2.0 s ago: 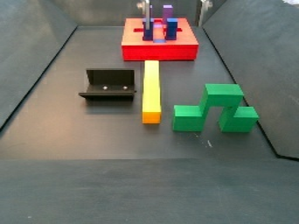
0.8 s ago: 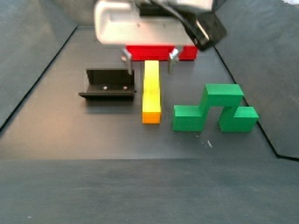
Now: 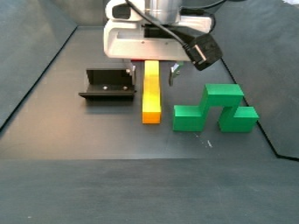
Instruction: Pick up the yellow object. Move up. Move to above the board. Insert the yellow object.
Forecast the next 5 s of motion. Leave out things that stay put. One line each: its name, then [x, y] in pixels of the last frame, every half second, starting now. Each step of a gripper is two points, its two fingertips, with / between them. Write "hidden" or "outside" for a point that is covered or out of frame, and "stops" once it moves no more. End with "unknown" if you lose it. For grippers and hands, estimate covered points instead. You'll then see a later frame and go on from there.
yellow bar: [151, 91] [151, 91] [155, 91] [156, 90] [156, 88] [158, 82] [159, 72] hidden hidden hidden hidden
gripper: [135, 82]/[168, 83] [138, 89]/[170, 90] [147, 90]/[162, 90] [147, 89]/[161, 89] [147, 85]/[162, 86] [148, 84]/[163, 85] [148, 52]/[165, 53] outside outside outside outside

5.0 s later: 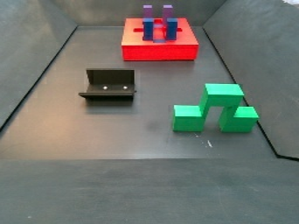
yellow bar: hidden hidden [158, 1] [159, 7] [160, 10] [161, 10] [161, 9] [159, 11] [159, 17] [159, 23] [159, 26]
gripper: outside outside outside [151, 3]/[163, 3] [152, 6]/[164, 6] [153, 7]/[164, 6] [153, 10]/[165, 9] [151, 11]/[162, 11] [150, 14]/[162, 14] [152, 23]/[163, 22] [152, 27]/[162, 27]

